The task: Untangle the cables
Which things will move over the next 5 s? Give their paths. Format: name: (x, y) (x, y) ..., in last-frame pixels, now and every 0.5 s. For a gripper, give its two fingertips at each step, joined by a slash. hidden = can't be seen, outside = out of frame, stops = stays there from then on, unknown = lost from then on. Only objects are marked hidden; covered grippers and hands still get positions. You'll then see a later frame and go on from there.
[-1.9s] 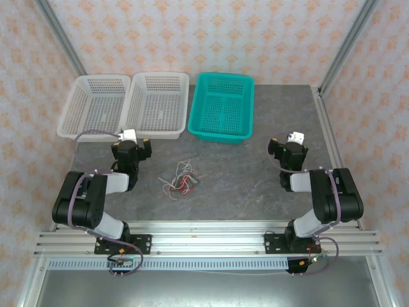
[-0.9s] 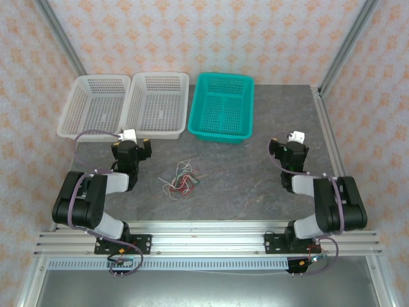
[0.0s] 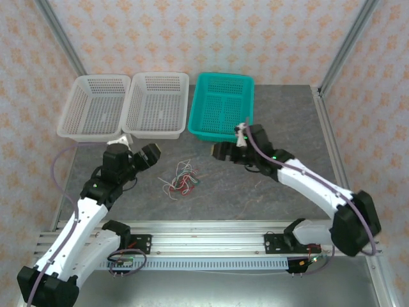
white cable: (181, 175) (181, 175) hidden hidden hidden hidden (167, 155) (164, 155) (181, 166) (201, 179) (208, 183)
white cable: (178, 181) (178, 181) hidden hidden hidden hidden (192, 184) (190, 183) (194, 180) (208, 180) (213, 181)
white cable: (183, 179) (183, 179) hidden hidden hidden hidden (198, 182) (198, 182) (204, 179) (214, 182) (218, 183)
red cables: (183, 185) (183, 185) hidden hidden hidden hidden (199, 185) (200, 185) (200, 180) (210, 182) (216, 185)
green cables: (187, 179) (187, 179) hidden hidden hidden hidden hidden hidden (204, 176) (213, 179) (218, 181)
robot's left gripper: (141, 157)/(156, 148) (154, 183)/(162, 175) (162, 178)/(162, 177) (160, 168)/(160, 168) (151, 155)/(151, 154) (115, 107)/(115, 107) (139, 122)/(139, 122) (131, 125)/(131, 125) (140, 147)/(147, 146) (180, 153)/(191, 167) (205, 160)/(208, 165)
robot's right gripper: (215, 150)/(230, 153) (183, 170)/(199, 168) (182, 170)/(198, 168) (168, 190)/(178, 171) (169, 182)/(174, 177) (180, 184)/(186, 179) (177, 183)/(191, 168) (176, 165)/(183, 158) (188, 160)/(188, 160) (205, 166)/(205, 166) (208, 170)/(209, 170)

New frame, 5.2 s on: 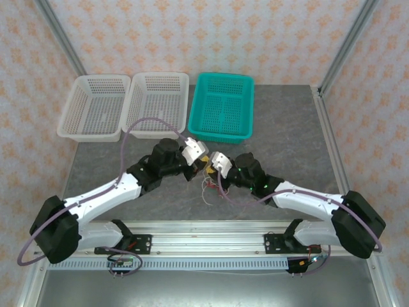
white cable: (208, 183) (195, 175) (179, 161) (148, 143) (120, 140) (130, 149) (170, 147) (192, 140) (187, 139) (175, 142) (195, 160)
white cable: (213, 182) (207, 180) (205, 176) (185, 160) (137, 151) (130, 162) (180, 173) (214, 176) (224, 170) (229, 160) (234, 157)
white cable: (219, 184) (214, 182) (215, 181) (191, 166) (135, 153) (127, 165) (180, 176) (221, 177) (230, 174) (231, 169) (239, 168)
red cables: (217, 186) (211, 185) hidden hidden (134, 155) (125, 163) (175, 172) (217, 177) (229, 174) (234, 168) (241, 163)
green cables: (219, 182) hidden hidden hidden (159, 150) hidden (162, 174) hidden hidden (232, 166) (241, 161)
robot's left gripper: (208, 158)/(208, 159) (196, 159)/(196, 159) (137, 128)/(137, 128) (105, 114)/(105, 114) (86, 100)/(86, 100) (142, 116)/(142, 116) (185, 108)/(185, 108) (185, 112)/(185, 113) (123, 104)/(123, 104) (117, 117)/(117, 116) (150, 160)/(156, 159)
robot's right gripper: (208, 169)/(208, 169) (200, 178)/(203, 174) (197, 175)/(200, 171) (194, 168)/(199, 163) (213, 179)/(219, 175) (203, 168)/(212, 162) (204, 165)/(220, 155) (216, 169)/(227, 165) (221, 168)/(230, 166) (234, 169)/(235, 169) (239, 162)/(241, 161)

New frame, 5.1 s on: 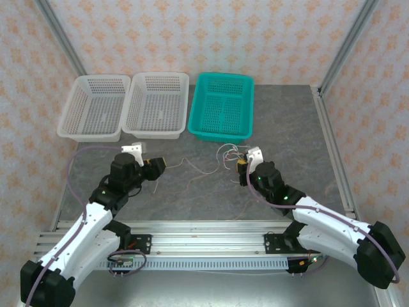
white cable: (199, 164) (210, 162) (210, 160) (201, 150) (174, 130) (183, 128) (206, 100) (230, 94) (228, 107) stops
white cable: (235, 156) (231, 157) (231, 157) (235, 160) (261, 162) (268, 165) (265, 165) (260, 164) (231, 166) (212, 168) (203, 167)
white cable: (241, 168) (239, 168) (239, 168) (243, 170) (265, 175) (271, 175) (268, 176) (261, 175) (237, 179) (222, 179) (213, 178)
red cables: (243, 162) (243, 162) (243, 163) (246, 168) (263, 178) (263, 178) (262, 178) (259, 176) (237, 181) (222, 182) (213, 181)
green cables: (243, 160) (242, 160) (241, 160) (245, 164) (264, 174) (265, 175) (264, 176) (262, 176) (233, 172) (216, 172) (208, 172)
robot's left gripper: (152, 160)/(162, 159) (195, 151)/(206, 161) (211, 146)/(219, 153) (204, 140)/(204, 140) (153, 128)/(153, 128) (165, 116)/(165, 116) (183, 26)/(183, 26) (218, 48)/(218, 48) (193, 71)/(215, 72) (161, 121)/(184, 125) (173, 152)/(190, 161)
robot's right gripper: (240, 161)/(241, 160) (237, 162)/(238, 161) (234, 163)/(235, 162) (238, 161)/(241, 161) (268, 172)/(270, 173) (267, 171)/(269, 172) (266, 170)/(268, 171) (262, 170)/(264, 170) (237, 170)/(238, 170) (202, 184)/(203, 183) (210, 172)/(211, 172)

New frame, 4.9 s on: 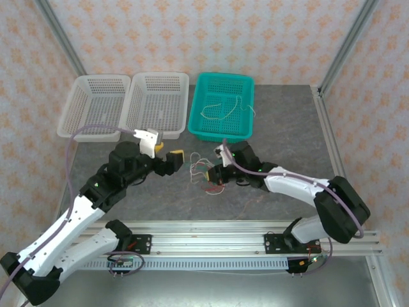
white cable: (201, 168) (208, 163) (208, 159) (210, 161) (214, 166) (212, 167) (205, 165) (190, 160) (184, 162) (183, 160) (171, 159)
white cable: (212, 179) (216, 176) (217, 172) (227, 175) (238, 181) (232, 183) (233, 184) (235, 189) (237, 191) (238, 192) (241, 192)
red cables: (212, 182) (216, 177) (218, 175) (225, 178) (233, 184) (228, 184) (229, 187) (233, 192) (235, 195) (235, 196) (233, 187)
green cables: (206, 173) (211, 169) (212, 166) (224, 168) (240, 174) (233, 181) (234, 184) (236, 191) (236, 193) (235, 193) (238, 190)
robot's left gripper: (163, 144)/(182, 151) (181, 168)/(196, 177) (194, 168)/(202, 172) (185, 161)/(185, 161) (177, 159)/(177, 159) (183, 159)/(183, 159) (170, 150)/(171, 150) (124, 134)/(124, 134) (141, 143)/(141, 143) (130, 132)/(130, 132) (78, 127)/(78, 127)
robot's right gripper: (207, 175)/(208, 175) (212, 166)/(213, 166) (212, 165)/(213, 165) (223, 171)/(224, 171) (230, 177)/(243, 180) (223, 172)/(239, 169) (224, 171)/(232, 167) (226, 172)/(236, 170) (217, 171)/(237, 165) (224, 177)/(234, 174) (240, 170)/(252, 172)

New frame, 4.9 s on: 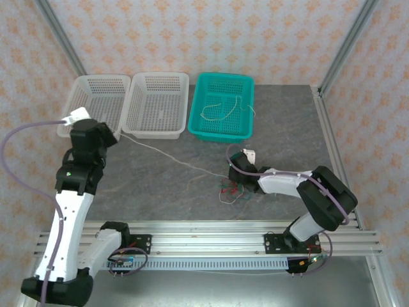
white cable: (177, 159) (134, 160) (144, 156) (179, 149) (180, 155) (195, 121) (203, 122) (210, 122) (217, 123) stops
white cable: (240, 192) (246, 191) (249, 191) stops
robot's left gripper: (97, 127)/(97, 127) (92, 125)/(92, 125) (136, 126)/(136, 125) (153, 113)/(153, 113) (143, 116)/(143, 116) (142, 129)/(156, 130) (146, 135)/(162, 143) (145, 136)/(164, 146) (174, 147)/(190, 155) (215, 172)/(232, 176) (216, 189)/(223, 188)
robot's right gripper: (235, 171)/(247, 172) (243, 170)/(260, 174) (218, 151)/(234, 147) (181, 155)/(194, 142) (182, 146)/(182, 146) (201, 104)/(201, 104) (231, 59)/(231, 59) (222, 102)/(235, 105) (258, 119)/(272, 126) (266, 180)/(279, 189) (249, 176)/(261, 183)

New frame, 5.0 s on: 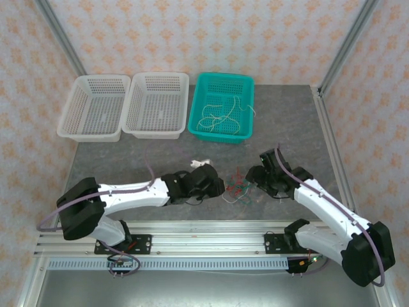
white cable: (252, 191) (252, 191) (252, 191) (249, 190) (230, 183) (213, 174) (210, 173) (194, 159) (167, 129) (197, 94) (229, 83)
red cables: (238, 184) (238, 184) (238, 184) (238, 185) (244, 187) (249, 188) (248, 185) (251, 186) (258, 185) (262, 185) (263, 185)
green cables: (243, 189) (243, 189) (243, 189) (244, 189) (250, 192) (254, 194) (254, 191) (258, 192) (268, 194) stops
robot's left gripper: (216, 187)/(222, 186) (219, 202)/(224, 200) (224, 200)/(230, 198) (225, 198)/(226, 198) (216, 189)/(216, 189) (179, 159)/(179, 159) (175, 159)/(175, 159) (159, 143)/(159, 143) (152, 122)/(152, 122) (166, 75)/(166, 75) (209, 33)/(209, 33)
robot's right gripper: (250, 177)/(262, 185) (243, 171)/(255, 179) (243, 170)/(254, 178) (237, 173)/(249, 180) (232, 183)/(245, 187) (250, 182)/(263, 186) (235, 164)/(248, 167) (249, 182)/(256, 184) (253, 179)/(263, 183) (250, 145)/(262, 151) (254, 142)/(269, 146)

